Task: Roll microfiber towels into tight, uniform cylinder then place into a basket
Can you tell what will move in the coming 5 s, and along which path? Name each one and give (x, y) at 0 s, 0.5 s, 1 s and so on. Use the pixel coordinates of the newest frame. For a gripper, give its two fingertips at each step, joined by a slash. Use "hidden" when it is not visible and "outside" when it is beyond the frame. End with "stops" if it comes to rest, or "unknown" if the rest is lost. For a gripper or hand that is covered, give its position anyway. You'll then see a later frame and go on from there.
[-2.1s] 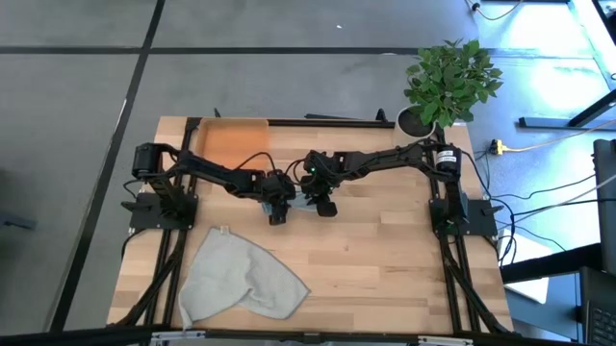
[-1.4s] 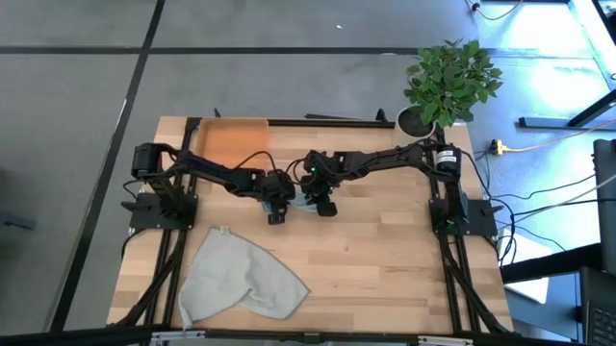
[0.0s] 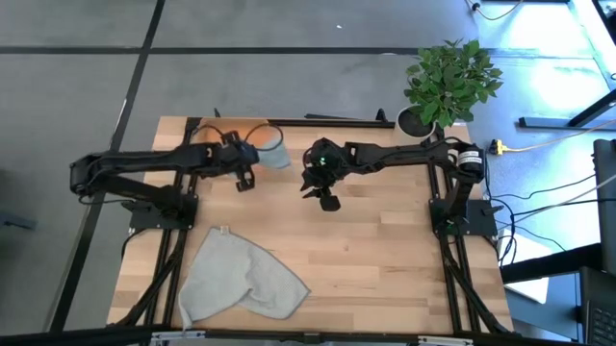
light blue rolled towel: (258, 157) (241, 141) (238, 147) (237, 153) stops
robot's left gripper: (253, 158)/(253, 160) (233, 141)/(234, 143) (230, 138)/(230, 140) (235, 156)/(235, 157) (237, 161)/(237, 163) stops

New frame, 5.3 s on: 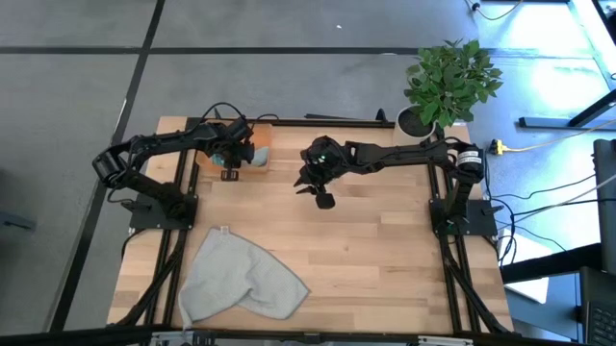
robot's left gripper: (240, 158)/(240, 163) (240, 158)/(240, 163) (240, 158)/(240, 163) (240, 158)/(240, 163) (239, 158)/(238, 165) (238, 153)/(237, 168) (244, 136)/(245, 154) (258, 150)/(259, 168) (259, 174)/(261, 194) (249, 201)/(252, 221) (241, 216)/(245, 236)
robot's right gripper: (297, 193)/(295, 186) (294, 167)/(295, 160) (295, 167)/(295, 160) (295, 167)/(295, 160) (295, 167)/(295, 160) (295, 167)/(295, 160) (295, 167)/(295, 160) (295, 167)/(296, 160) (295, 167)/(296, 160) (295, 168)/(296, 162) (310, 229)/(308, 223)

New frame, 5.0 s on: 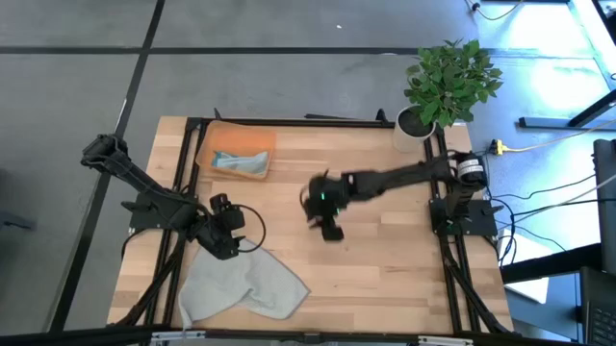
grey microfiber towel: (237, 278) (237, 278) (237, 278) (237, 277) (242, 275) (255, 266) (263, 261) stops
robot's left gripper: (241, 216)/(245, 236) (243, 220)/(248, 240) (244, 220)/(248, 241) (244, 221)/(249, 241) (245, 221)/(249, 241) (245, 221)/(249, 241) (242, 217)/(250, 235) (221, 211)/(234, 224) (221, 211)/(235, 223) (229, 213)/(242, 224) (217, 221)/(230, 230)
robot's right gripper: (310, 229)/(308, 223) (306, 271)/(302, 264) (296, 280)/(292, 274) (296, 283)/(292, 278) (302, 276)/(299, 270) (319, 245)/(318, 238) (322, 234)/(321, 227) (318, 252)/(317, 244) stops

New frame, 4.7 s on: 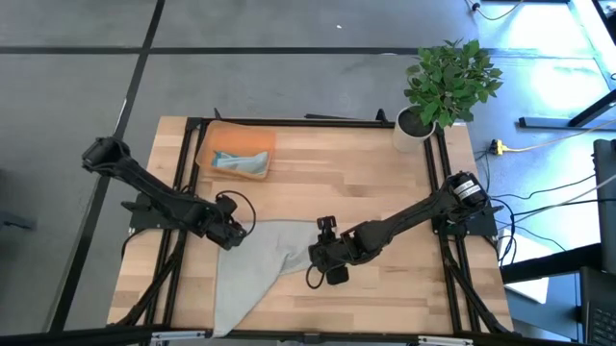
grey microfiber towel: (263, 261) (263, 261) (263, 261) (263, 261) (263, 261) (263, 261) (263, 261) (263, 261) (263, 261) (265, 255) (267, 247)
robot's left gripper: (227, 218)/(239, 228) (218, 223)/(230, 232) (224, 226)/(232, 233) (226, 228)/(230, 231) (228, 230)/(228, 230) (228, 230)/(228, 230) (229, 230)/(229, 230) (230, 231)/(230, 231) (230, 231)/(230, 231) (236, 219)/(236, 219) (249, 212)/(249, 212)
robot's right gripper: (318, 253)/(316, 246) (317, 254)/(316, 246) (317, 253)/(315, 246) (309, 256)/(308, 248) (311, 243)/(312, 236) (327, 220)/(331, 214) (333, 227)/(337, 222) (335, 233)/(338, 228) (335, 232)/(336, 229) (330, 219)/(330, 219) (323, 203)/(323, 203)

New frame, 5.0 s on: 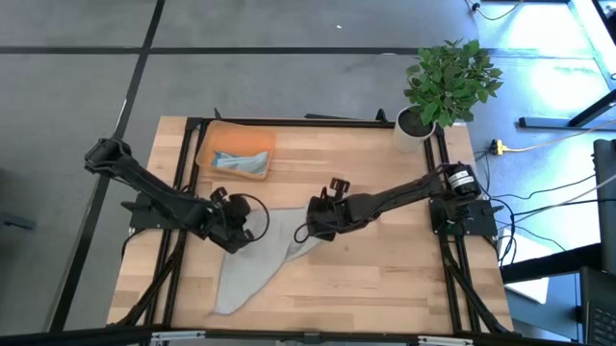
grey microfiber towel: (267, 247) (274, 229) (287, 196) (308, 169) (322, 166) (319, 197) (316, 219) (314, 220) (314, 215) (316, 206) (318, 203)
robot's left gripper: (249, 212)/(249, 212) (256, 198)/(256, 198) (255, 175)/(255, 175) (270, 142)/(270, 142) (276, 157)/(276, 157) (270, 208)/(270, 208) (270, 247)/(270, 247) (266, 250)/(266, 250) (261, 219)/(261, 219) (262, 199)/(262, 199) (264, 191)/(264, 191)
robot's right gripper: (323, 203)/(323, 203) (326, 187)/(326, 187) (347, 165)/(347, 165) (371, 137)/(371, 137) (374, 156)/(374, 156) (387, 210)/(387, 210) (371, 254)/(371, 254) (369, 250)/(369, 250) (372, 213)/(372, 213) (379, 186)/(379, 186) (375, 180)/(375, 180)

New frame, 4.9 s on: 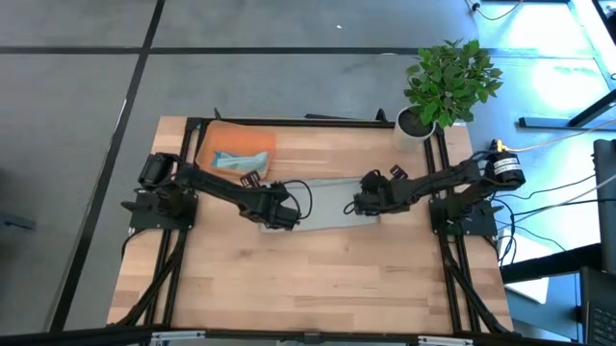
robot's left gripper: (264, 193)/(264, 193) (258, 189)/(258, 189) (259, 185)/(259, 185) (260, 180)/(262, 183) (267, 186)/(269, 189) (267, 207)/(269, 210) (268, 217)/(270, 220) (282, 239)/(284, 243) (281, 235)/(283, 239) (277, 229)/(279, 233) (278, 229)/(279, 233)
robot's right gripper: (375, 182)/(375, 182) (374, 178)/(374, 177) (369, 180)/(373, 177) (365, 186)/(374, 177) (348, 204)/(356, 194) (348, 226)/(354, 215) (355, 218)/(362, 208) (356, 204)/(364, 195) (349, 205)/(357, 196) (346, 216)/(353, 206) (364, 222)/(369, 210)

